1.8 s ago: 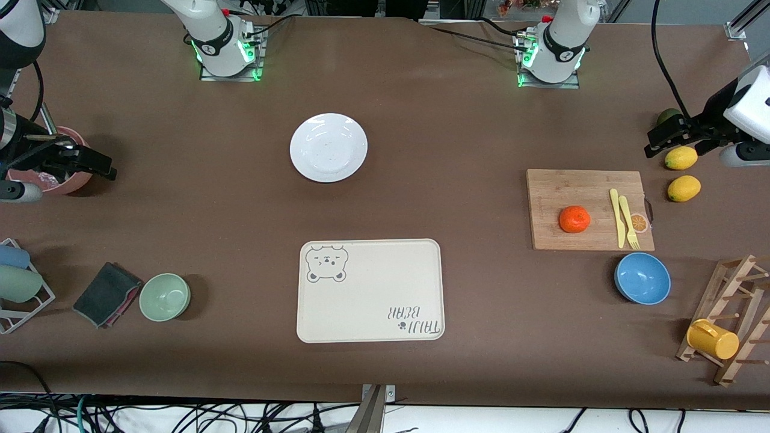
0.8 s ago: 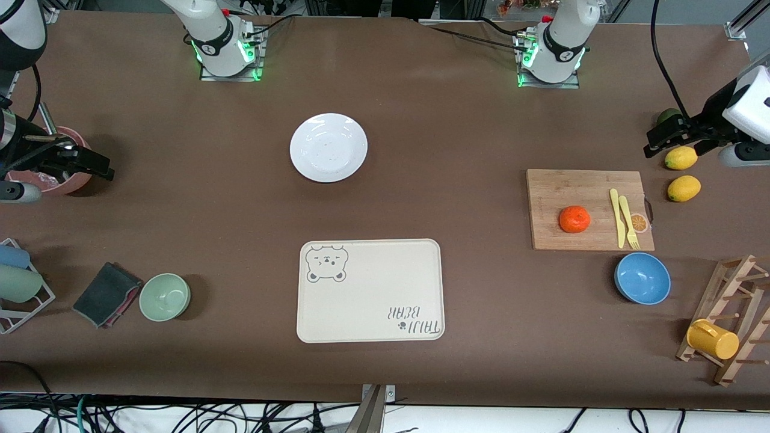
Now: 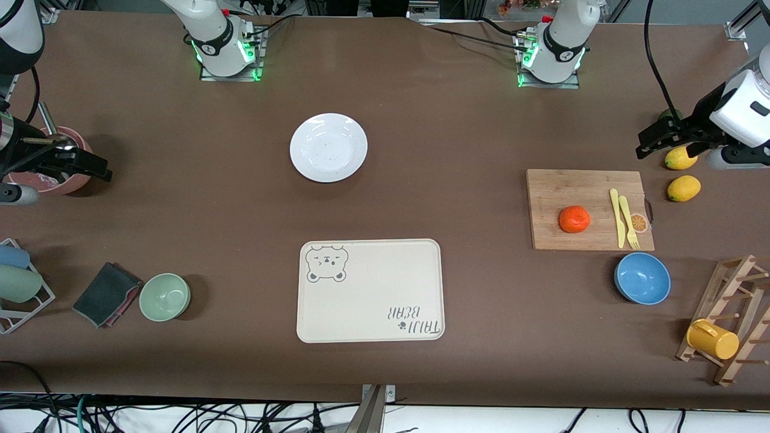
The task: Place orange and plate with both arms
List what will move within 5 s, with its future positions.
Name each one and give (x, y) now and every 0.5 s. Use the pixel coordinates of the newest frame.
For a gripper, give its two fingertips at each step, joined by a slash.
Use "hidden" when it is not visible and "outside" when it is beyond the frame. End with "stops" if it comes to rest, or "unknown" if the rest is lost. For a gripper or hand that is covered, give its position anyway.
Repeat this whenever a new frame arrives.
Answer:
orange fruit: (575, 219) (575, 219) (575, 219) (575, 219) (575, 219) (575, 219) (575, 219) (575, 219) (520, 206) (456, 192) (393, 177)
robot's left gripper: (640, 153)/(686, 152) (639, 154)/(686, 152) (639, 154)/(685, 153) (638, 155)/(685, 153) (593, 205)/(634, 204) (560, 226)/(597, 227) (564, 225)/(599, 226) (563, 220)/(595, 220) (562, 221)/(586, 221) (514, 220)/(539, 220) (391, 183)/(414, 177)

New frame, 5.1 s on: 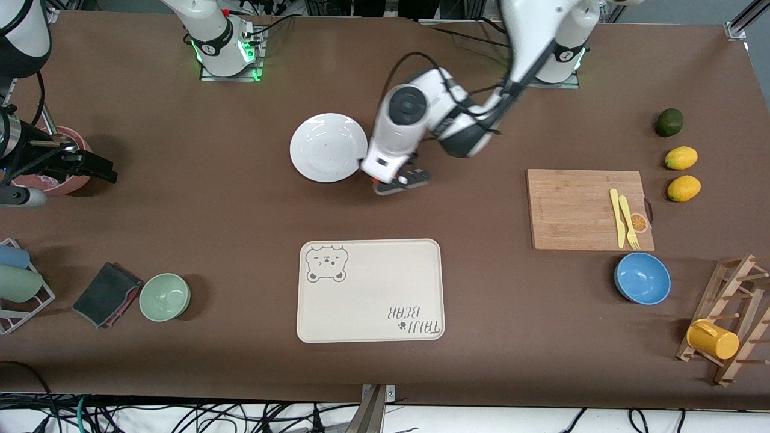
orange fruit: (380, 174) hidden (325, 141) stops
robot's left gripper: (370, 173)/(393, 167) (316, 136)/(338, 132) (321, 154)/(351, 146) (386, 189)/(420, 175) (516, 228)/(552, 223) (599, 229)/(638, 227) (604, 194)/(648, 192) (636, 160)/(680, 162) (658, 137)/(705, 142) (653, 146)/(701, 151) (661, 146)/(709, 151)
robot's right gripper: (68, 177)/(113, 179) (67, 177)/(112, 179) (67, 177)/(112, 179) (66, 176)/(111, 179) (63, 176)/(108, 179) (57, 178)/(102, 182) (84, 171)/(128, 171) (153, 161)/(187, 158) (225, 157)/(247, 150) (259, 164)/(276, 156) (289, 168)/(307, 159)

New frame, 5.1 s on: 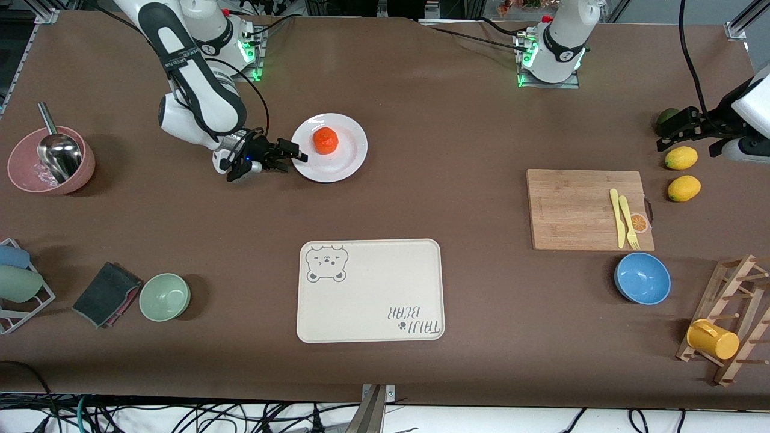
orange fruit: (325, 141) (325, 141) (325, 141) (325, 141) (325, 141) (326, 141) (327, 147) (329, 157) (332, 178) (342, 207) (348, 235)
white plate: (328, 148) (328, 148) (328, 148) (329, 148) (329, 148) (330, 148) (331, 150) (335, 156) (337, 177) (343, 204) (347, 229)
robot's right gripper: (289, 168)/(307, 159) (291, 162)/(306, 156) (291, 159)/(304, 154) (294, 158)/(303, 155) (297, 159)/(303, 156) (299, 157)/(303, 155) (304, 157)/(305, 156) (304, 162)/(306, 161) (305, 179)/(306, 178) (308, 205)/(309, 205) (314, 246)/(314, 246)

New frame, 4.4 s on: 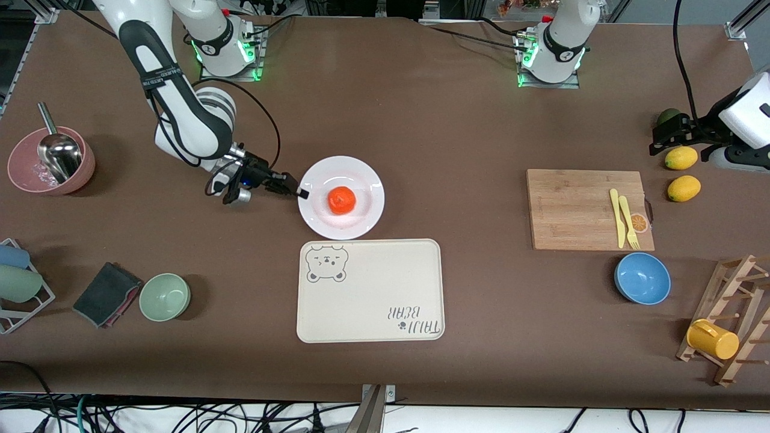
orange fruit: (340, 200) (347, 228) (353, 256) (359, 279) (364, 279) (366, 260) (365, 262) stops
white plate: (342, 197) (346, 223) (350, 248) (354, 267) (353, 266) (347, 262) (347, 266) (347, 270) stops
robot's right gripper: (307, 196)/(308, 195) (313, 238)/(313, 238) (315, 254)/(315, 254) (318, 264)/(318, 264) (317, 265)/(317, 265) (311, 262)/(312, 262) (315, 262)/(315, 262) (313, 275)/(314, 274) (313, 276)/(315, 275) (292, 290)/(303, 283) (248, 285)/(264, 277)

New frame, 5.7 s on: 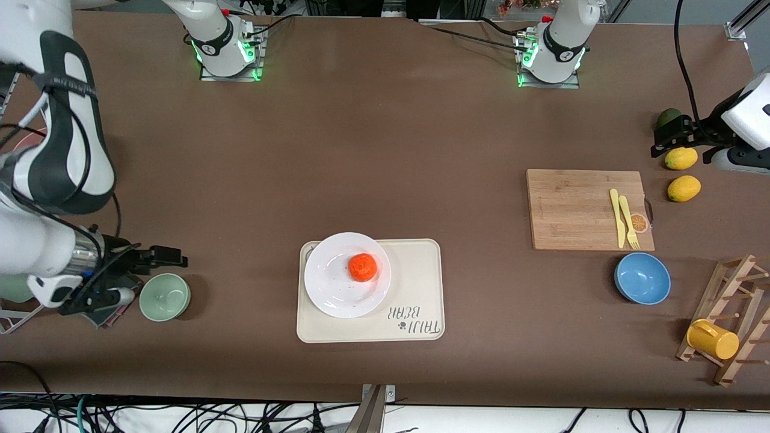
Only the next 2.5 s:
robot's right gripper: (152, 269)/(185, 262) (114, 238)/(157, 232) (97, 192)/(143, 188) (100, 188)/(145, 186) (95, 182)/(138, 181) (92, 176)/(136, 174)

